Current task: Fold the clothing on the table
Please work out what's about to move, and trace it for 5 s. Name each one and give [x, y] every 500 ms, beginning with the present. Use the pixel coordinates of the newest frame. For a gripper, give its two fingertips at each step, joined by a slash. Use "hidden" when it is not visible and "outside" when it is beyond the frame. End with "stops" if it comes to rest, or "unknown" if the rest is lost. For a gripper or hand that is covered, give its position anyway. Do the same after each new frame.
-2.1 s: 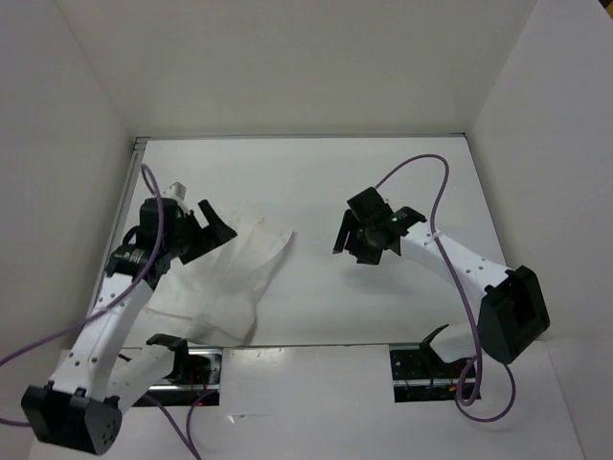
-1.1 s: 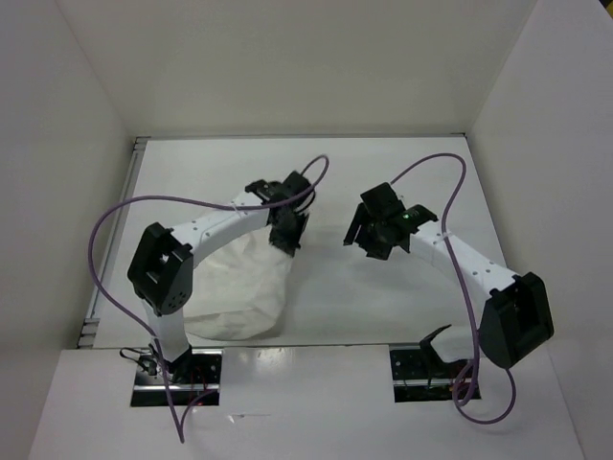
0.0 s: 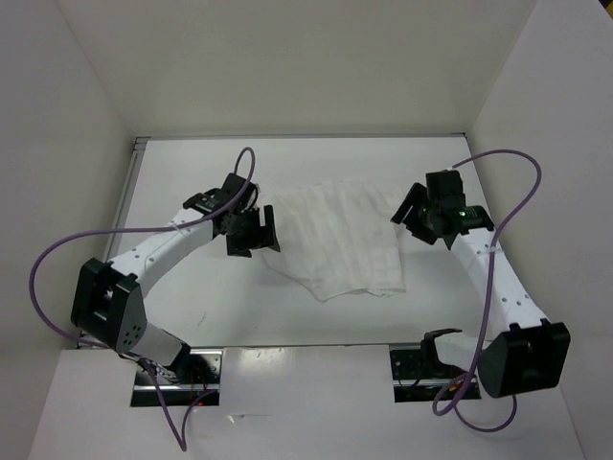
white pleated skirt: [336, 239] [336, 239] [336, 239] [338, 239] [341, 239] [338, 239] [328, 239] [312, 252] [312, 249] [318, 224] [324, 202]
robot's left gripper: [252, 255]/[279, 249] [290, 243]/[315, 240] [292, 252]/[310, 251] [291, 265]/[306, 264] [307, 274]/[307, 274] [347, 203]/[347, 203] [267, 259]/[267, 259] [250, 282]/[250, 282] [255, 285]/[255, 285] [265, 218]/[265, 218] [247, 222]/[264, 216]
robot's right gripper: [394, 219]/[413, 232] [390, 236]/[409, 247] [393, 234]/[412, 244] [394, 234]/[413, 244] [395, 235]/[413, 245] [398, 232]/[417, 243] [400, 230]/[418, 242] [380, 254]/[389, 259] [353, 263]/[354, 263] [362, 222]/[363, 223] [369, 205]/[379, 210]

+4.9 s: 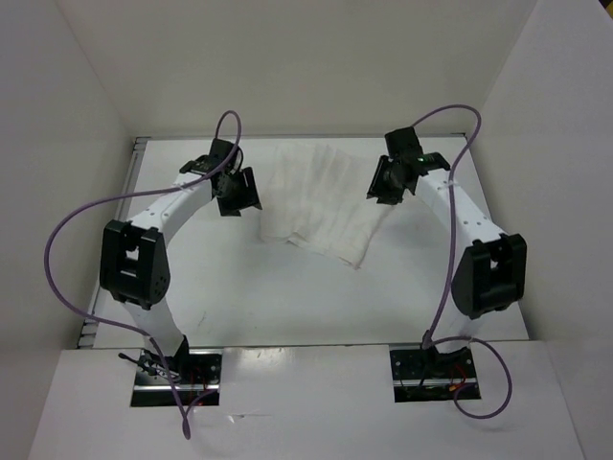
white pleated skirt: [324, 202] [324, 202] [324, 202] [324, 202] [323, 201] [316, 194] [325, 177] [315, 249] [313, 242] [323, 122] [316, 256]
robot's left gripper: [241, 214]/[261, 208] [255, 233]/[267, 227] [267, 233]/[267, 233] [266, 231]/[266, 231] [265, 235]/[265, 235] [265, 204]/[265, 204] [261, 166]/[261, 166] [234, 198]/[234, 198] [261, 182]/[261, 182] [245, 125]/[245, 125] [260, 280]/[260, 280]
robot's right gripper: [368, 197]/[377, 201] [371, 219]/[382, 224] [381, 235]/[394, 242] [364, 253]/[376, 261] [350, 260]/[356, 264] [374, 207]/[374, 207] [389, 179]/[389, 179] [404, 217]/[404, 217] [350, 191]/[350, 191] [385, 128]/[385, 128] [376, 301]/[376, 301]

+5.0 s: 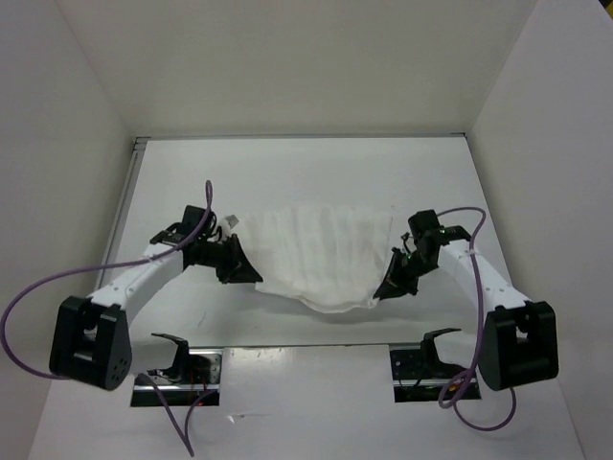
white pleated skirt: [316, 256] [313, 257] [310, 251] [309, 240] [308, 233] [308, 233] [308, 233] [308, 233] [308, 233] [307, 233] [321, 225]
robot's left gripper: [261, 278]/[261, 278] [255, 282]/[255, 282] [252, 264]/[252, 264] [253, 254]/[253, 254] [226, 221]/[247, 201] [218, 264]/[240, 244] [231, 264]/[251, 246] [260, 254]/[260, 254] [258, 252]/[258, 252] [258, 242]/[258, 242] [290, 208]/[290, 208]
robot's right gripper: [375, 296]/[375, 296] [380, 277]/[380, 277] [373, 261]/[373, 261] [364, 238]/[364, 238] [374, 189]/[384, 196] [374, 196]/[386, 202] [372, 200]/[385, 206] [359, 212]/[359, 212] [319, 248]/[319, 248] [314, 256]/[314, 256] [284, 261]/[284, 261]

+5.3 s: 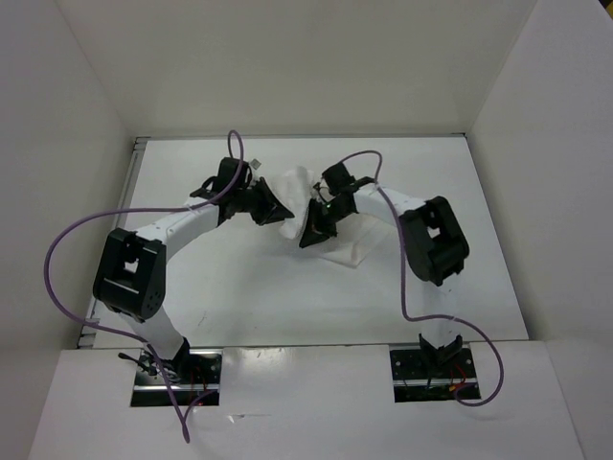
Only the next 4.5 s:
robot's left gripper: [293, 216]/[293, 216] [291, 218]/[291, 218] [316, 218]/[316, 218] [350, 233]/[350, 233] [354, 228]/[356, 227] [351, 220]/[364, 211] [298, 203]/[306, 198] [285, 238]/[294, 233] [271, 240]/[286, 234] [251, 252]/[270, 245]
robot's right gripper: [301, 245]/[301, 245] [357, 227]/[363, 231] [367, 243]/[371, 245] [360, 240]/[362, 242] [355, 240]/[357, 242] [374, 231]/[377, 233] [351, 205]/[354, 207] [362, 254]/[364, 256] [394, 206]/[401, 213] [412, 245]/[417, 254]

